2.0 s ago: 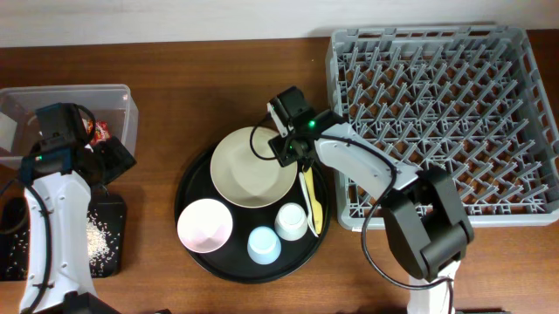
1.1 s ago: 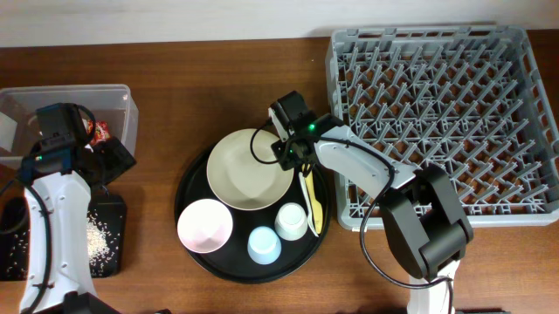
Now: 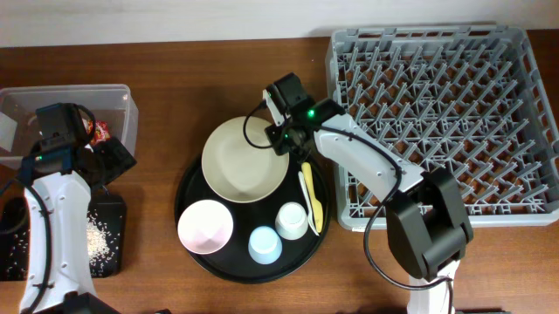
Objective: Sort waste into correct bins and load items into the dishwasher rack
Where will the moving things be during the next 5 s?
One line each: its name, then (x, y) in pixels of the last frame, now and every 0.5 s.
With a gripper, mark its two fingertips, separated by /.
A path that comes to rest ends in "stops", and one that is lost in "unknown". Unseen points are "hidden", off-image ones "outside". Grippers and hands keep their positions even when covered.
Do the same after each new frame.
large cream bowl: (245, 160) (357, 101) (445, 60) (484, 44) (519, 29) (487, 51) (431, 84) (420, 88) stops
robot's right gripper: (280, 136)/(281, 135) (361, 61)/(361, 61) outside outside (535, 25)/(535, 25) (504, 46)/(505, 45) (402, 63)/(416, 54) (326, 85)/(365, 67) (215, 201)/(233, 181) (212, 221)/(225, 205) (217, 222)/(227, 210)

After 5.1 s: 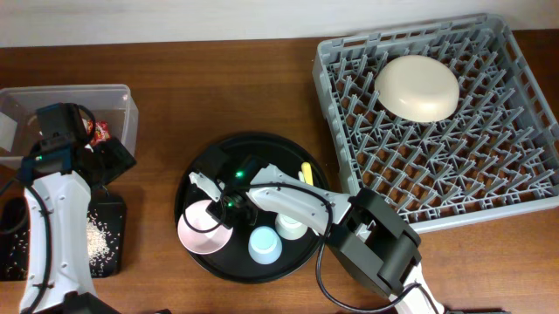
small pink bowl: (205, 227) (208, 224) (375, 116) (514, 61) (527, 69) (517, 64) (521, 71) (489, 69) (476, 69) stops
robot's right gripper: (217, 221)/(225, 210) (225, 207)/(226, 207) (327, 95)/(327, 95) outside (526, 74)/(526, 74) (530, 57)/(531, 57) (532, 65)/(532, 65) (507, 60)/(509, 59) (437, 56)/(481, 47) outside outside

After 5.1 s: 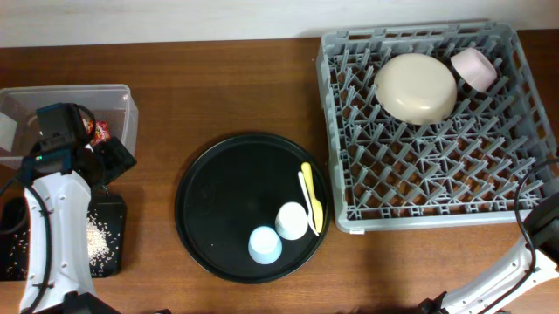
robot's right gripper: outside outside (289, 165)/(291, 165) (273, 196)/(316, 181) (269, 225)/(309, 209) (274, 225)/(311, 207) (275, 214)/(315, 194) (279, 215)/(319, 195) (275, 215)/(307, 199) (278, 223)/(306, 210) (278, 225)/(305, 212)

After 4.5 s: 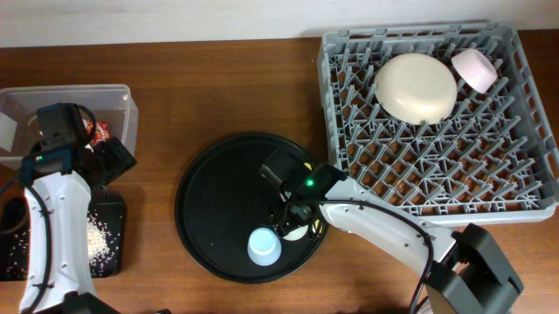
white cup: (293, 222) (288, 216) (284, 210) (291, 194) (401, 164) (394, 168) (390, 168) (385, 172) stops
robot's right gripper: (278, 223)/(306, 210) (278, 225)/(305, 212) (280, 222)/(301, 212) (286, 197)/(309, 187) (392, 155)/(418, 156) (386, 159)/(410, 159) (382, 159)/(405, 159) (378, 164)/(403, 164) (377, 155)/(416, 154) (265, 216)/(298, 192) (235, 236)/(270, 207)

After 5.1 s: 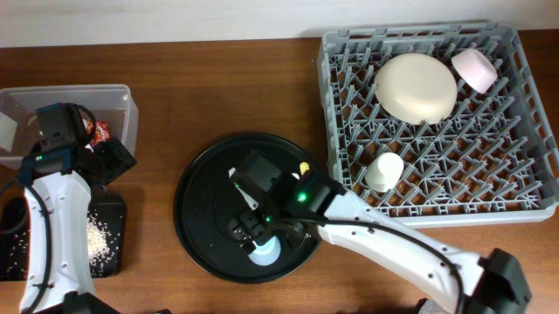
light blue cup: (264, 247) (264, 247) (264, 247) (264, 247) (264, 247) (264, 247) (265, 245) (306, 210) (390, 169) (441, 156) (436, 158)
robot's right gripper: (235, 236)/(270, 207) (241, 250)/(273, 224) (248, 256)/(278, 230) (247, 255)/(276, 230) (247, 255)/(276, 230) (248, 256)/(276, 231) (253, 252)/(274, 234) (250, 245)/(272, 226) (408, 153)/(440, 157) (431, 145)/(459, 151) (429, 148)/(454, 154)

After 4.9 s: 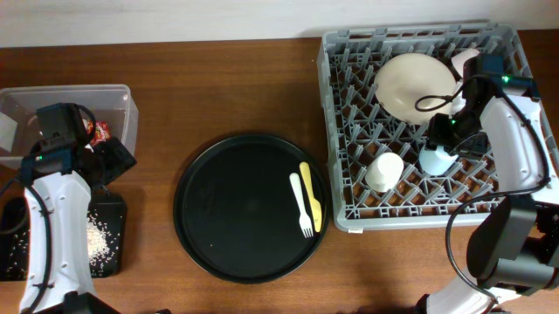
light blue cup: (437, 157) (435, 160) (434, 163) (435, 167) stops
robot's right gripper: (430, 147)/(455, 153) (426, 155)/(450, 161) (425, 162)/(448, 168) (425, 166)/(447, 172) (426, 123)/(472, 134) (290, 196)/(321, 185) (288, 223)/(310, 218) (288, 220)/(308, 213) (291, 215)/(306, 211) (293, 212)/(304, 209) (297, 211)/(302, 209)

